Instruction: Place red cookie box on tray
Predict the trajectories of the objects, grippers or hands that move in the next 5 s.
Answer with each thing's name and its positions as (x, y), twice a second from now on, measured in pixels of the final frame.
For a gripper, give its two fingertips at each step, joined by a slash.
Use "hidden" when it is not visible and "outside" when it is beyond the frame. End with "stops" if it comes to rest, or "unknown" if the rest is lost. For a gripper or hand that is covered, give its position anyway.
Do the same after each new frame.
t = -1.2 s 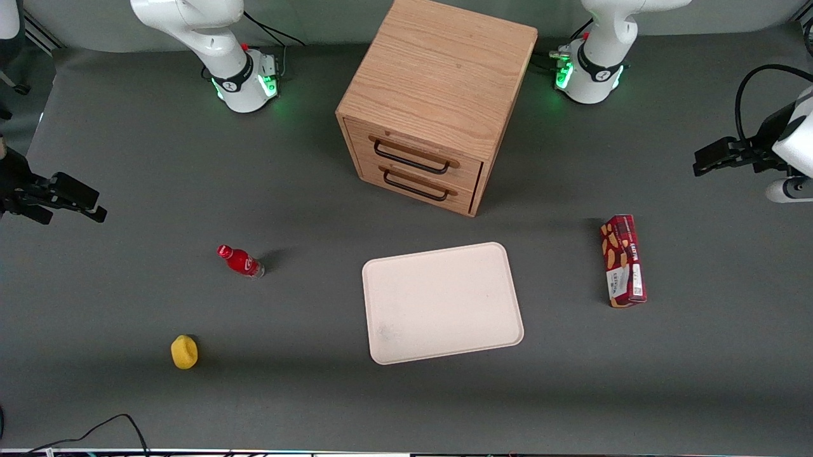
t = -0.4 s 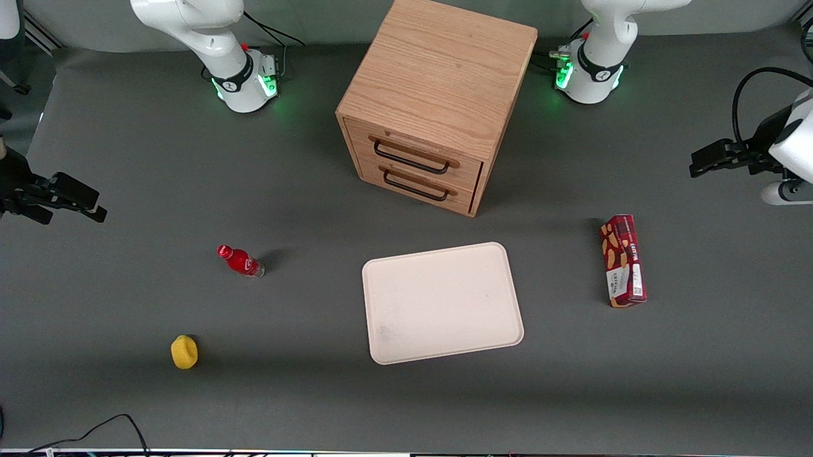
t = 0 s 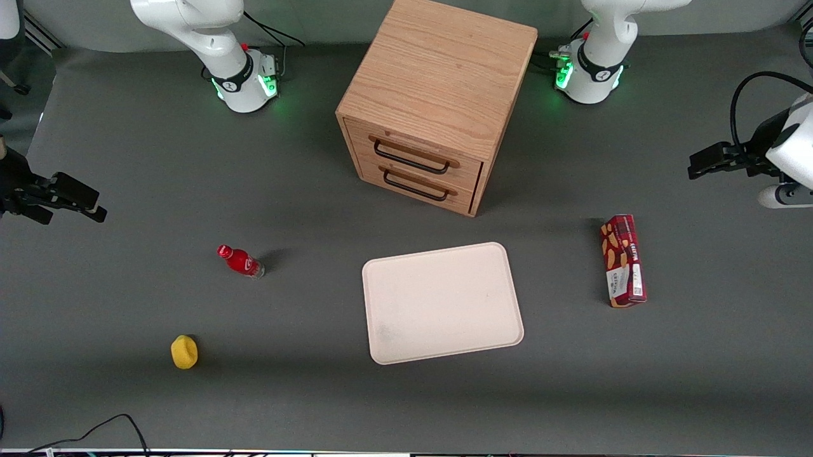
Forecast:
red cookie box: (622, 260) (622, 260) (622, 260) (622, 260) (620, 261) (613, 263) (572, 271) (529, 280) (502, 286) stops
gripper: (691, 175)/(745, 172) (684, 190)/(736, 188) (639, 259)/(681, 257) (620, 261)/(654, 259) (625, 260)/(633, 260) (624, 263)/(626, 263) (533, 276)/(535, 276) (504, 284)/(506, 283) (500, 289)/(512, 286) (520, 285)/(560, 275) (635, 246)/(683, 239)

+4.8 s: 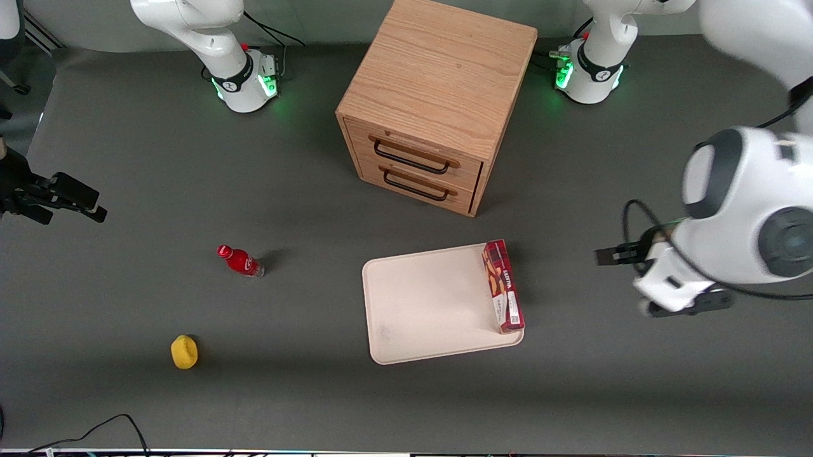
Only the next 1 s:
gripper: (605, 256)/(651, 249) (713, 214)/(765, 213) (727, 179)/(786, 178)

